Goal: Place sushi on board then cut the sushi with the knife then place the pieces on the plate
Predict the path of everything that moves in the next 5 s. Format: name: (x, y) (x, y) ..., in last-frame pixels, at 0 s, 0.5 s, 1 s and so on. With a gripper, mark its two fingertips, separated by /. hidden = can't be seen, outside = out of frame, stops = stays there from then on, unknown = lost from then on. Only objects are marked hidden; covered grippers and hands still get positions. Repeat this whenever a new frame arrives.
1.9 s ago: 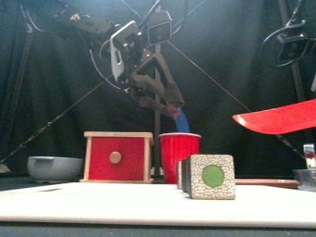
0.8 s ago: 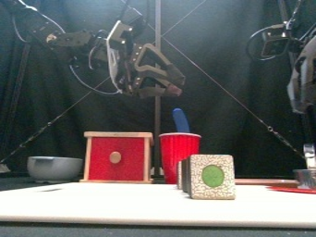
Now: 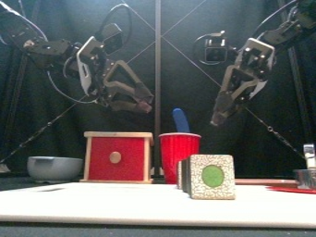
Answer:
sushi piece with red dot: hidden hidden hidden hidden (209, 154) (223, 155) (233, 175) stops
robot's left gripper: (141, 103)/(140, 88) (131, 122)/(129, 110) (130, 125)/(128, 114) (128, 127)/(126, 116) (128, 128)/(126, 116) (128, 129)/(127, 119) (127, 134)/(126, 124) (127, 134)/(126, 124) (122, 140)/(120, 131) stops
robot's right gripper: (219, 102)/(216, 118) (196, 130)/(196, 141) (191, 148)/(192, 156) (190, 157)/(191, 162) (208, 140)/(207, 145) (221, 143)/(224, 146) (229, 162)/(234, 164) (219, 136)/(221, 143) (203, 116)/(204, 132) (196, 133)/(196, 147) (192, 156)/(193, 165)

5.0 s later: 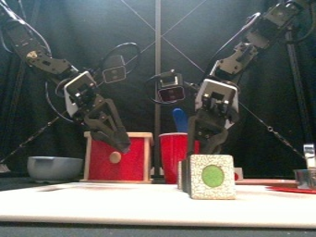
sushi piece with green dot: (192, 175) (223, 157) (248, 155) (258, 170) (257, 173) stops
sushi piece with red dot: (199, 176) (199, 176) (199, 176) (199, 176) (199, 176) (199, 176) (200, 176) (200, 175) (200, 182) (197, 182) (195, 181)
robot's right gripper: (192, 156)/(193, 165) (213, 138)/(214, 145) (250, 147)/(253, 151) (254, 160)/(259, 164) (233, 124)/(235, 134) (227, 101)/(218, 119) (210, 123)/(200, 136) (206, 136)/(195, 147) (208, 146)/(197, 156) (210, 145)/(197, 157) (206, 145)/(196, 154)

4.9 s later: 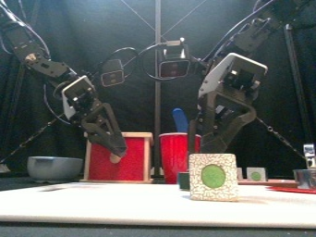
sushi piece with red dot: (195, 181) (196, 181) (196, 181) (197, 181) (227, 152) (254, 149) (278, 161) (288, 179) stops
robot's right gripper: (207, 147)/(196, 156) (203, 138)/(194, 148) (200, 145)/(194, 154) (206, 165)/(200, 171) (230, 142)/(223, 151) (265, 140)/(264, 146) (280, 154)/(280, 156) (272, 148)/(273, 151) (243, 95)/(233, 118) (224, 106)/(212, 133) (219, 129)/(206, 154)

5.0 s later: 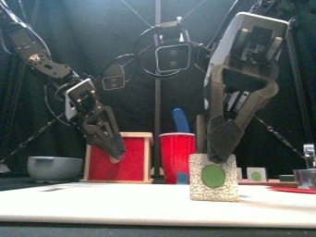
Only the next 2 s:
sushi piece with green dot: (213, 177) (225, 148) (243, 137) (263, 158) (271, 174)
robot's left gripper: (117, 146)/(117, 137) (117, 146)/(117, 137) (118, 145)/(118, 136) (118, 145)/(118, 136) (127, 136)/(128, 127)
robot's right gripper: (219, 129)/(206, 154) (219, 135)/(211, 148) (238, 120)/(236, 127) (261, 145)/(262, 146) (264, 157)/(268, 157)

